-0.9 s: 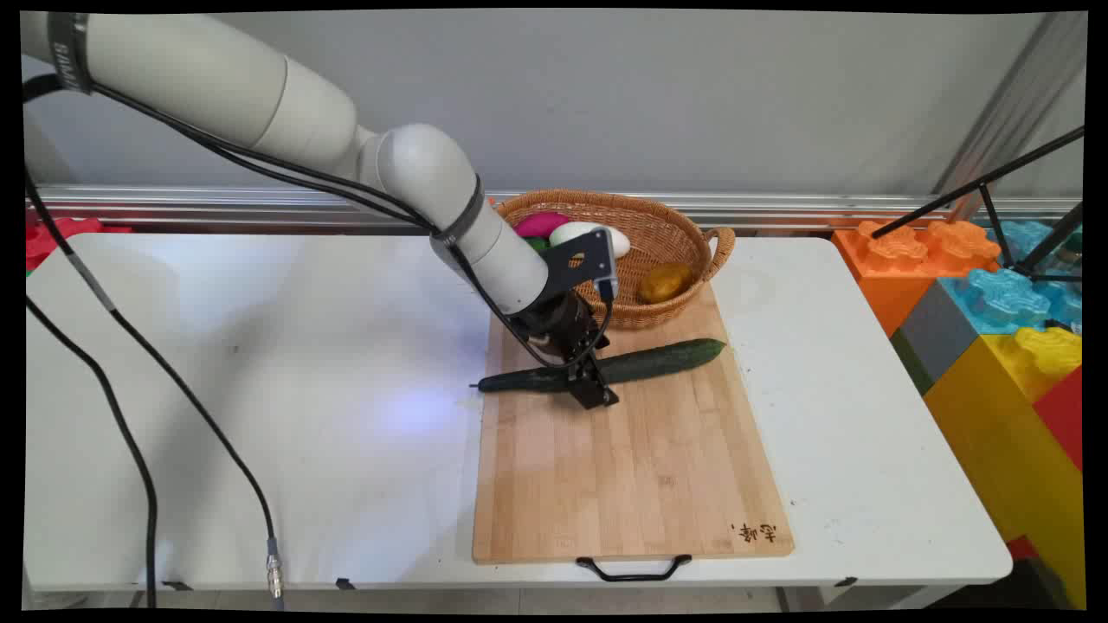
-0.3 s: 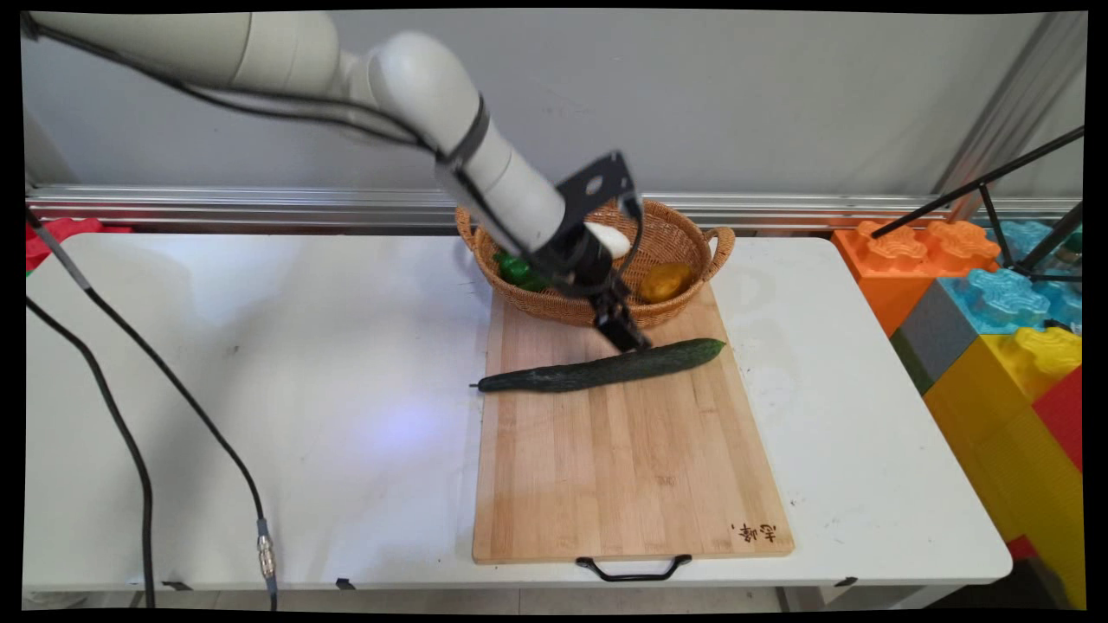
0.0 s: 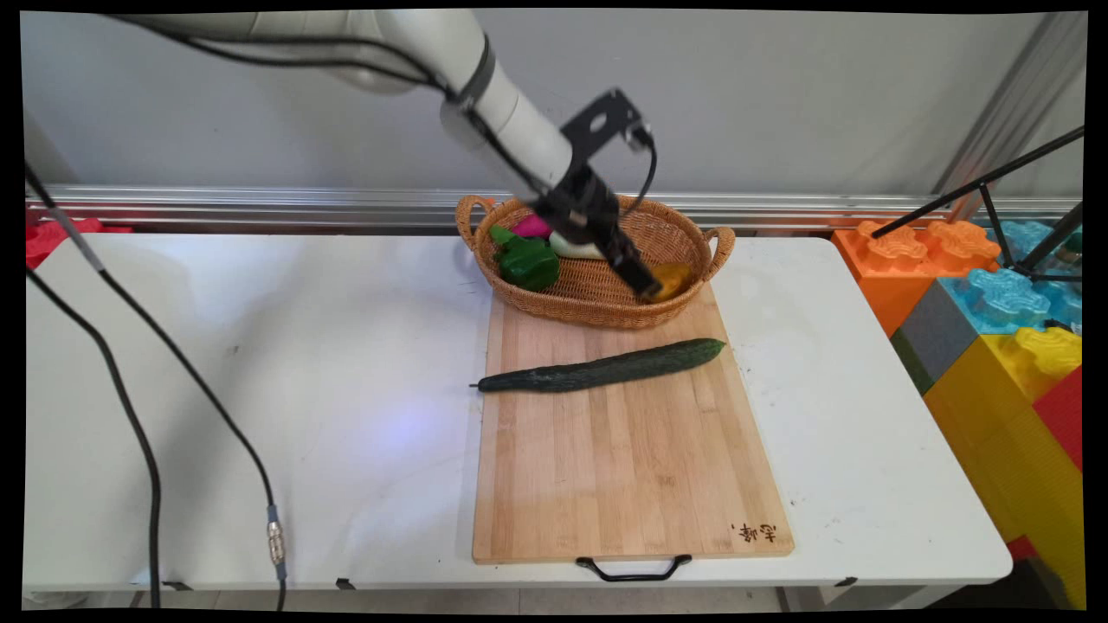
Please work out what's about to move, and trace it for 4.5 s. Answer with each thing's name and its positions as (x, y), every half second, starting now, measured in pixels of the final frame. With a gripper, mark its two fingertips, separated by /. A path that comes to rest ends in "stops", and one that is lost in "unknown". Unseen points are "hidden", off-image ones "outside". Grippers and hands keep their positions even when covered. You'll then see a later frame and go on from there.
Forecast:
yellow-brown potato: (663, 282) (663, 282) (663, 282) (663, 282) (661, 275) (656, 262) (653, 246) (664, 224) (687, 286) (691, 344)
black robot gripper: (653, 294)/(634, 251) (671, 266)/(649, 233) (679, 262)/(656, 233) (681, 271)/(659, 243) (679, 269)/(659, 245) (673, 257)/(657, 238) (669, 243)/(657, 227) (683, 225)/(669, 207) (705, 292)/(690, 269) (708, 356)/(694, 329)

